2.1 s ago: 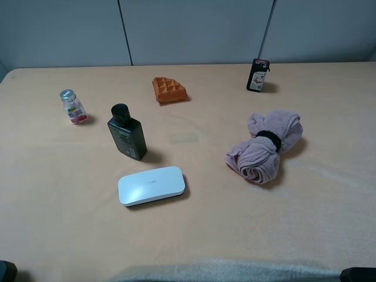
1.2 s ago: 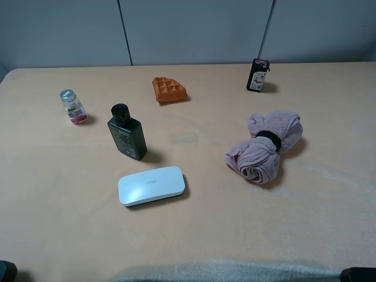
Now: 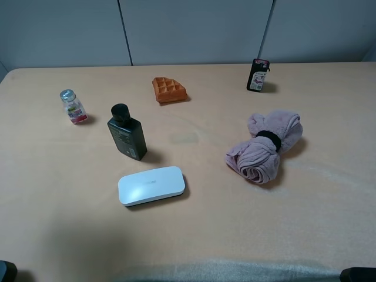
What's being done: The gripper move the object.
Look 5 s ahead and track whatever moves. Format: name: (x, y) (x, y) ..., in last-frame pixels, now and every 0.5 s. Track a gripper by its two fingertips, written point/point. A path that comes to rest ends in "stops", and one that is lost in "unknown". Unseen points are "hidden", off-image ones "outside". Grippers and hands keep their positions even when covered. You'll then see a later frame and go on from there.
black robot gripper: outside outside (50, 122)/(42, 87) (95, 108)/(94, 73) (98, 118)/(103, 84) (105, 117)/(114, 83) (111, 120)/(121, 88) (113, 125)/(122, 94) (117, 132)/(127, 103) (119, 141)/(129, 112) (120, 147)/(131, 119)

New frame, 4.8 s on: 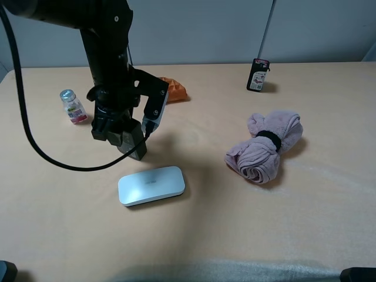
dark green pump bottle: (128, 133) (128, 133) (128, 133) (128, 133) (128, 134) (129, 135) (129, 125) (128, 97) (111, 66) (76, 33) (62, 32)
black robot gripper: (119, 146)/(130, 118) (120, 149)/(132, 121) (120, 150)/(133, 122) (120, 150)/(133, 123) (123, 148)/(132, 128) (124, 147)/(132, 131) (126, 136)/(130, 123) (128, 109)/(127, 96) (117, 79)/(107, 71) (87, 42)/(68, 38) (76, 38)/(52, 35)

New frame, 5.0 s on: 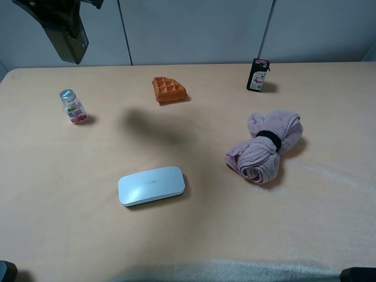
dark green pump bottle: (62, 32) (53, 57) (63, 96) (68, 99) (66, 101) (67, 106) (67, 110) (69, 110) (70, 111) (70, 114) (70, 119)
black robot gripper: (76, 38)/(52, 35) (67, 62)/(42, 60) (76, 101)/(51, 98) (81, 105)/(55, 101) (79, 108)/(54, 104) (79, 112)/(54, 109) (80, 117)/(54, 113) (81, 118)/(55, 114) (82, 119)/(56, 116) (83, 122)/(57, 120) (82, 127)/(57, 124)

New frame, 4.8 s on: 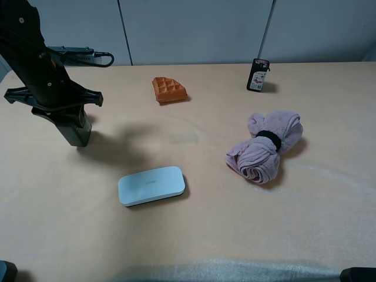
black robot gripper: (82, 127)/(57, 124) (82, 127)/(57, 124) (85, 125)/(56, 124) (86, 127)/(53, 126) (79, 118)/(42, 116) (54, 82)/(13, 78) outside outside outside outside outside

